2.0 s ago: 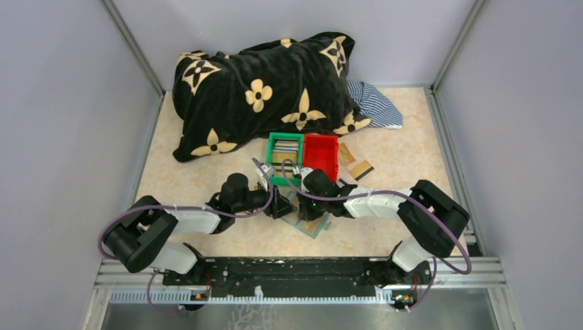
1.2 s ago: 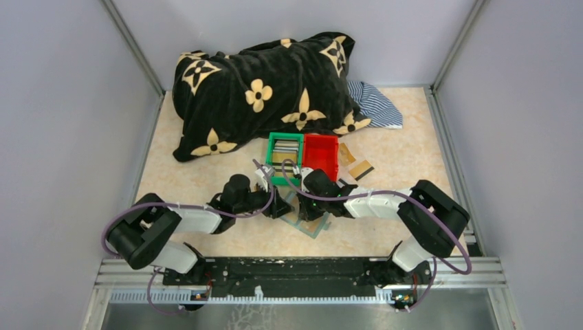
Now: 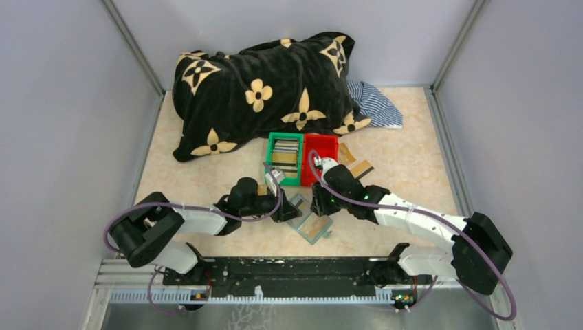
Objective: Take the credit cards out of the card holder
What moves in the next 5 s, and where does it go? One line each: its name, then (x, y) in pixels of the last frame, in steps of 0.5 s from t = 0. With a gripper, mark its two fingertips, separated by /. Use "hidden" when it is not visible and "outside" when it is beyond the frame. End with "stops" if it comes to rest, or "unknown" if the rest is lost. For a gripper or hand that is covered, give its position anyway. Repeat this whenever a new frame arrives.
robot's left gripper: (301, 212)/(302, 213) (310, 226)/(311, 229) (308, 222)/(310, 224) (274, 179)/(277, 180) (280, 181)/(283, 181) (282, 182)/(284, 183) (295, 200)/(298, 201) (302, 211)/(307, 211) (306, 212)/(311, 212) stops
robot's right gripper: (312, 208)/(318, 206) (317, 209)/(323, 207) (323, 206)/(324, 206) (303, 231)/(303, 231) (302, 247)/(302, 247) (321, 235)/(321, 235) (326, 221)/(326, 221) stops

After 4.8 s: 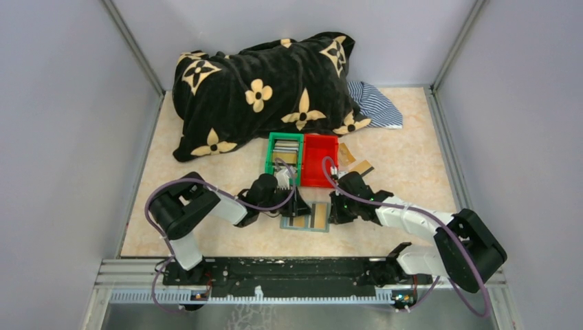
gold card with black stripe: (319, 216) (318, 215) (316, 215) (314, 214) (311, 212) (311, 214) (311, 216) (311, 216) (308, 215) (305, 214) (299, 212)
robot's left gripper: (310, 212)/(314, 212) (310, 211)/(312, 212) (310, 212)/(312, 212) (311, 209)/(314, 209) (313, 216)/(314, 216) (312, 218)/(313, 218) (312, 218)/(313, 218) (312, 218)/(314, 218) (311, 218)/(312, 217) (306, 215)/(307, 215) (301, 213)/(302, 213)
robot's right gripper: (329, 220)/(329, 220) (327, 220)/(327, 220) (326, 220)/(326, 220) (323, 219)/(323, 219) (320, 217)/(320, 217) (324, 214)/(324, 214) (321, 216)/(321, 216) (320, 219)/(320, 219) (318, 220)/(318, 220) stops

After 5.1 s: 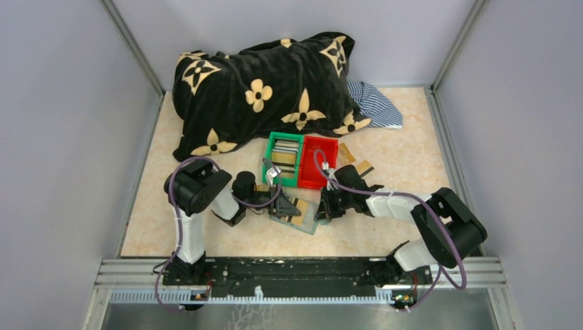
gold card with black stripe: (297, 211) (293, 212) (289, 213) (285, 208) (280, 195) (280, 187) (281, 190) (283, 189) (285, 188) (286, 185) (286, 182)
robot's left gripper: (299, 213)/(300, 212) (294, 211)/(294, 211) (289, 217)/(289, 217) (287, 204)/(287, 204) (280, 192)/(280, 192) (281, 188)/(281, 188) (282, 192)/(282, 192) (285, 190)/(285, 190) (287, 188)/(287, 188) (287, 187)/(287, 187) (282, 188)/(283, 190)
robot's right gripper: (316, 220)/(316, 220) (316, 220)/(316, 220) (313, 219)/(313, 219) (313, 219)/(313, 219) (320, 218)/(320, 218) (304, 197)/(311, 192) (293, 182)/(300, 176) (290, 185)/(297, 179) (289, 186)/(293, 181) (289, 185)/(291, 183) (290, 181)/(290, 181)

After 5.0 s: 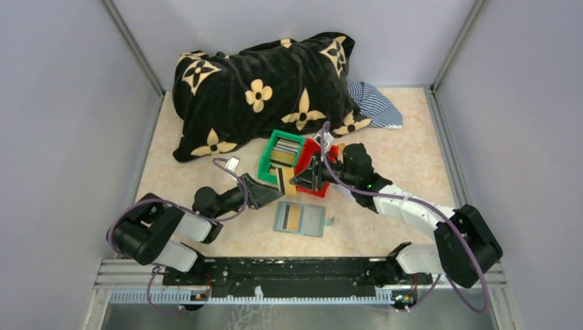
gold card with black stripe: (286, 181) (287, 157) (288, 152) (288, 160) (285, 163) (286, 161) (287, 159) stops
robot's left gripper: (281, 188)/(282, 191) (263, 184)/(267, 192) (261, 187)/(269, 194) (261, 188)/(269, 194) (262, 188)/(269, 194) (263, 189)/(270, 195) (263, 189)/(271, 195) (264, 189)/(271, 195) (264, 190)/(273, 196) (276, 207)/(283, 212) (266, 204)/(274, 205)
robot's right gripper: (290, 180)/(290, 180) (284, 140)/(284, 140) (291, 155)/(291, 155) (289, 158)/(289, 158) (283, 168)/(283, 168) (286, 163)/(286, 163) (282, 162)/(285, 154) (286, 147)/(290, 139) (301, 150)/(304, 148) (296, 219)/(300, 214) (286, 222)/(300, 212)

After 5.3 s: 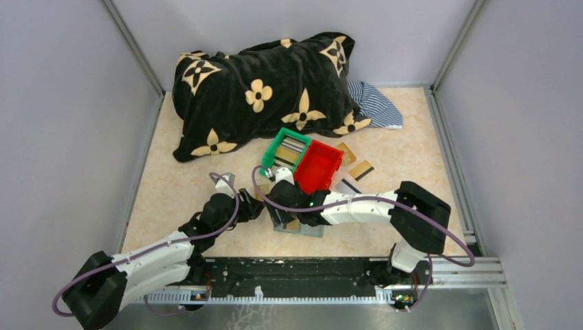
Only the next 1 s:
robot's right gripper: (273, 216)/(290, 207) (275, 207)/(292, 199) (314, 166)/(331, 164)

